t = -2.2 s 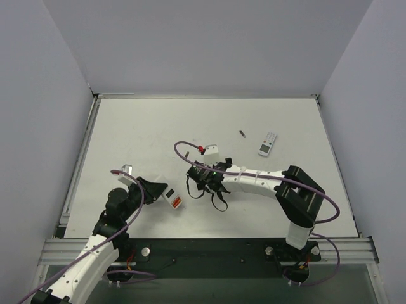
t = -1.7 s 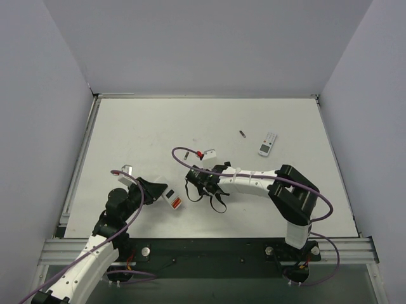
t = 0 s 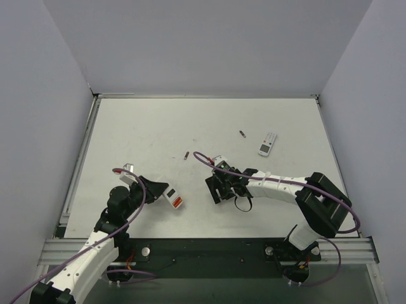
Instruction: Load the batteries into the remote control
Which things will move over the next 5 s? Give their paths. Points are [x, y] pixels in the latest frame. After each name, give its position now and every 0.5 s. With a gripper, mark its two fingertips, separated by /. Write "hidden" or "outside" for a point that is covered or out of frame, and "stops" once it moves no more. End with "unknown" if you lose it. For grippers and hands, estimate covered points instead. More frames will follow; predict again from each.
robot's right gripper: [216, 198]/[230, 191] [216, 197]/[228, 190] [217, 198]/[228, 192] [218, 199]/[229, 193] [215, 198]/[227, 193] [219, 197]/[226, 194] [210, 193]/[224, 185] [194, 184]/[205, 168] [190, 181]/[198, 166] [190, 179]/[195, 165] [191, 176]/[194, 168]

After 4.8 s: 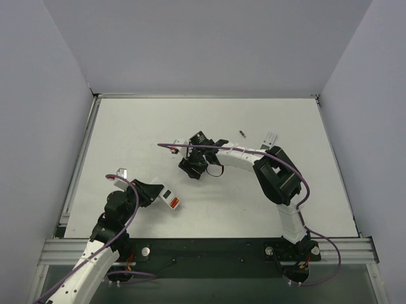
white remote control: [166, 193] [167, 190] [168, 188] [169, 182] stops
white battery cover: hidden hidden hidden hidden [218, 182] [217, 179] [216, 178] [214, 184] [211, 189] hidden hidden
robot's left gripper: [160, 186]/[161, 185] [160, 186]/[162, 185] [163, 182]/[164, 181] [164, 174]/[165, 174] stops
robot's right gripper: [190, 177]/[195, 167] [192, 177]/[196, 169] [206, 188]/[213, 181] [211, 191]/[216, 187] [214, 190]/[226, 181] [210, 185]/[221, 172] [208, 187]/[217, 175] [209, 193]/[218, 182] [208, 196]/[218, 185] stops

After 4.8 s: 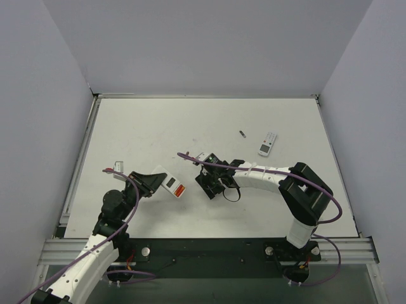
robot's right gripper: [209, 194]/[219, 186] [210, 195]/[219, 187] [212, 197]/[220, 190] [207, 193]/[215, 185] [189, 191]/[196, 181] [186, 192]/[192, 181] [183, 189]/[189, 178] [182, 192]/[188, 180] stops

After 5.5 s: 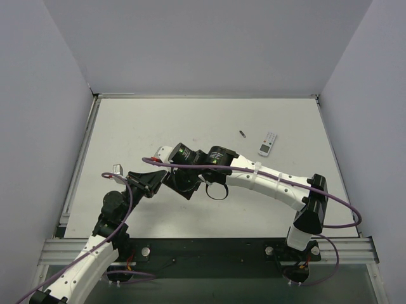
robot's right gripper: [181, 193]/[188, 180] [181, 194]/[189, 179] [179, 194]/[188, 177] [178, 187]/[189, 170] [180, 184]/[192, 167] [180, 185]/[191, 169] [178, 187]/[188, 172] [177, 185]/[187, 172] [180, 179]/[186, 170] [183, 182]/[187, 176] [183, 182]/[186, 178]

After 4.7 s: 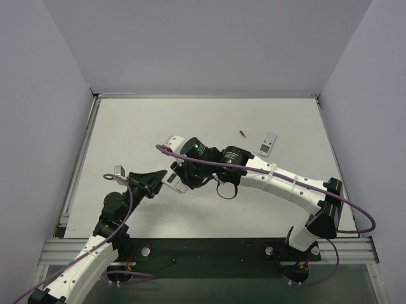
robot's left gripper: [166, 172]/[165, 170] [166, 172]/[165, 170] [166, 172]/[165, 170] [166, 172]/[166, 170] [166, 171]/[165, 169] [167, 172]/[166, 170] [169, 172]/[168, 170] [173, 174]/[173, 172] stops
robot's right gripper: [183, 182]/[186, 177] [183, 182]/[186, 178] [180, 188]/[183, 183] [178, 190]/[180, 185] [183, 189]/[191, 171] [197, 199]/[205, 173] [200, 201]/[198, 178] [193, 201]/[189, 185] [192, 200]/[189, 188] [190, 201]/[187, 190] [189, 199]/[186, 191]

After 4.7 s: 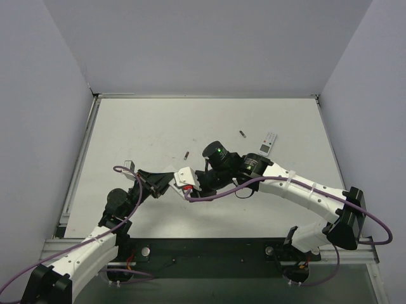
white remote control: [178, 183] [178, 183] [178, 184] [178, 184] [179, 185] [182, 190] [183, 189] [182, 189] hidden hidden hidden
robot's left gripper: [175, 175]/[174, 173] [175, 175]/[174, 173] [174, 176]/[174, 174] [174, 176]/[173, 174] [174, 176]/[174, 174] [177, 183]/[178, 182] [178, 180]/[179, 179] [177, 180]/[179, 179] [177, 180]/[178, 179] [161, 171]/[171, 167] [123, 161]/[140, 160]
robot's right gripper: [190, 200]/[187, 191] [188, 198]/[185, 190] [187, 198]/[184, 192] [185, 197]/[183, 191] [185, 198]/[182, 190] [189, 192]/[196, 164] [186, 191]/[203, 174] [177, 197]/[191, 183] [178, 194]/[187, 186] [199, 183]/[209, 176] [261, 161]/[273, 161]

